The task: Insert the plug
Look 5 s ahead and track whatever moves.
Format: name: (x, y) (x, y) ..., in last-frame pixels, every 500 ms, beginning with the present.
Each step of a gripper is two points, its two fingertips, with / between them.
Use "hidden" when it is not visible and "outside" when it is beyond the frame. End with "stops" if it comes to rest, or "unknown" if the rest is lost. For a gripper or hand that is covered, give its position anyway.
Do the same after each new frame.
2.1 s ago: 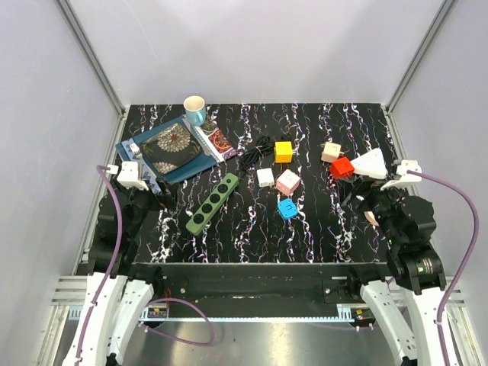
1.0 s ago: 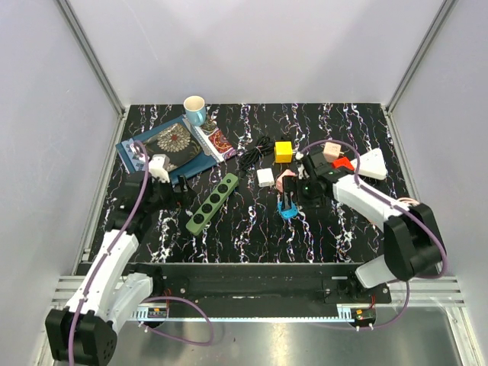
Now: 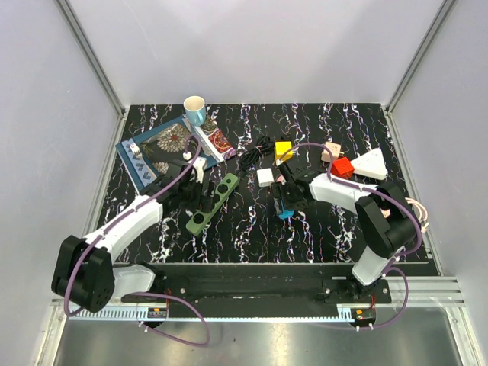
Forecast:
green power strip: (213, 204) (213, 204) (218, 206) (234, 209) (242, 208) stops
blue plug adapter: (287, 208) (287, 209) (287, 203) (289, 196) (292, 197) (288, 198) (280, 198) (277, 198) (259, 192) stops
left gripper: (210, 213)/(217, 195) (216, 212)/(221, 194) (221, 212)/(215, 199) (240, 211)/(228, 203) (251, 205)/(238, 199) (259, 196)/(256, 181) (273, 197)/(274, 182) (274, 200)/(277, 188) (257, 194)/(262, 187) (255, 194)/(260, 187) (254, 193)/(258, 187)
right gripper: (279, 213)/(280, 197) (282, 214)/(283, 199) (286, 211)/(285, 194) (290, 208)/(290, 190) (293, 209)/(294, 191) (288, 206)/(291, 194) (279, 205)/(282, 196) (275, 204)/(280, 194) (271, 204)/(283, 188) (268, 204)/(278, 188) (265, 204)/(274, 188)

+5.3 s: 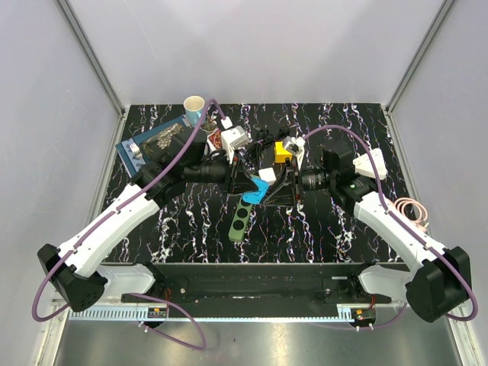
blue plug adapter: (255, 191) (256, 192) (257, 193) (257, 194) (257, 194) (255, 193) (235, 199) (231, 212) (233, 215) stops
left gripper: (252, 192)/(257, 187) (252, 193)/(258, 188) (256, 198)/(257, 186) (261, 201)/(258, 188) (264, 201)/(259, 189) (263, 199)/(258, 188) (238, 204)/(232, 199) (236, 215)/(227, 211) (238, 217)/(229, 213) (237, 220)/(228, 216) (237, 221)/(228, 217)
right gripper: (263, 204)/(271, 188) (264, 203)/(269, 192) (264, 203)/(268, 195) (264, 204)/(268, 195) (264, 204)/(268, 195) (264, 206)/(268, 194) (268, 205)/(278, 187) (288, 205)/(290, 182) (297, 206)/(299, 183) stops

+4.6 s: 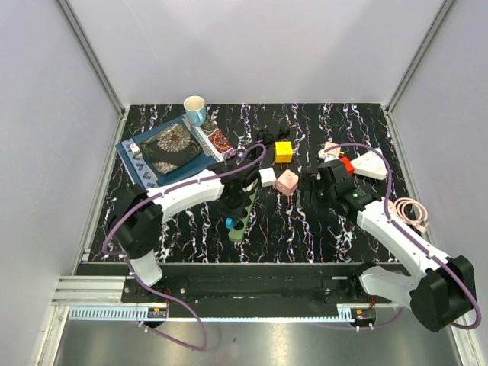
left gripper: (237, 220)/(228, 217) (237, 221)/(228, 217) (238, 221)/(229, 218) (239, 221)/(230, 218) (239, 221)/(230, 218) (239, 222)/(230, 219) (239, 223)/(230, 220) (239, 223)/(230, 220) (240, 223)/(230, 220) (242, 224)/(230, 220) (252, 208)/(233, 202)

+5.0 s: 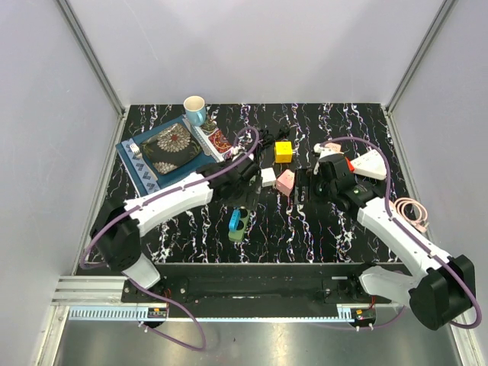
pink cube adapter: (287, 182) (287, 182) (287, 182) (287, 183) (286, 184) (281, 185) (264, 185) (256, 181) (254, 174) stops
left gripper: (253, 210)/(233, 204) (234, 196)/(229, 181) (215, 199)/(214, 181) (205, 201)/(206, 182) (207, 201)/(208, 182) (213, 201)/(215, 186) (218, 198)/(225, 185) (232, 202)/(224, 181) (248, 202)/(232, 174) (256, 195)/(240, 166) (258, 190)/(243, 163)
right gripper: (295, 203)/(296, 179) (291, 190)/(287, 173) (293, 183)/(281, 177) (293, 182)/(279, 179) (290, 187)/(278, 177) (283, 190)/(279, 176) (267, 188)/(270, 177) (260, 181)/(265, 173) (259, 173)/(264, 168) stops

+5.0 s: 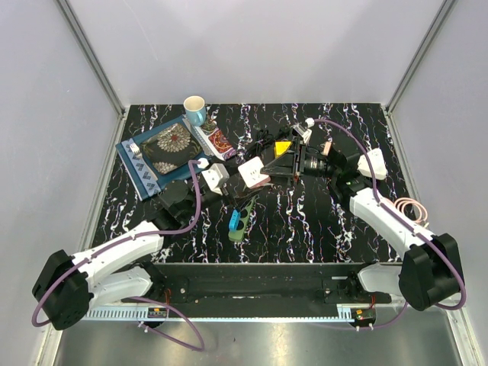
pink cube adapter: (254, 173) (255, 175) (252, 183) (252, 186) (252, 189) (252, 193) (252, 199) (254, 197) (248, 192) stops
left gripper: (258, 190)/(243, 162) (258, 191)/(243, 165) (258, 197)/(243, 174) (255, 200)/(244, 178) (253, 203)/(246, 181) (250, 208)/(244, 185) (242, 221)/(235, 192) (209, 214)/(208, 190) (202, 220)/(204, 197) (210, 223)/(212, 201) (209, 223)/(210, 200)
right gripper: (260, 172)/(265, 167) (261, 173)/(267, 179) (264, 173)/(272, 180) (263, 179)/(264, 176) (262, 186)/(255, 171) (261, 192)/(249, 174) (259, 202)/(246, 189) (260, 199)/(245, 189) (256, 195)/(240, 185) stops

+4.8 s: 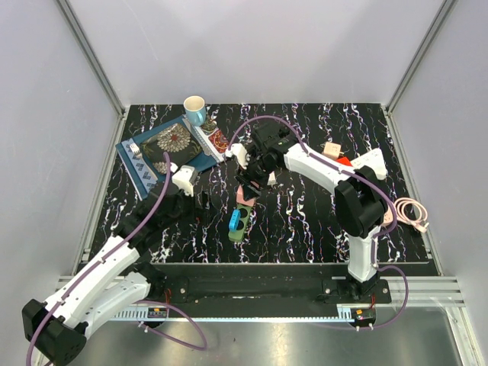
left gripper: (209, 223)/(210, 200) (209, 223)/(210, 200) (209, 223)/(210, 200) (208, 223)/(210, 199) (208, 223)/(210, 199) (208, 223)/(210, 199) (208, 222)/(210, 198) (208, 222)/(210, 198) (207, 223)/(209, 199) (209, 219)/(210, 196) (228, 204)/(230, 183)
right gripper: (255, 197)/(239, 187) (255, 197)/(238, 187) (255, 197)/(238, 188) (255, 197)/(238, 188) (255, 198)/(238, 189) (255, 200)/(237, 191) (255, 200)/(237, 191) (255, 201)/(237, 191) (255, 201)/(238, 191) (261, 206)/(239, 188) (283, 180)/(273, 163)

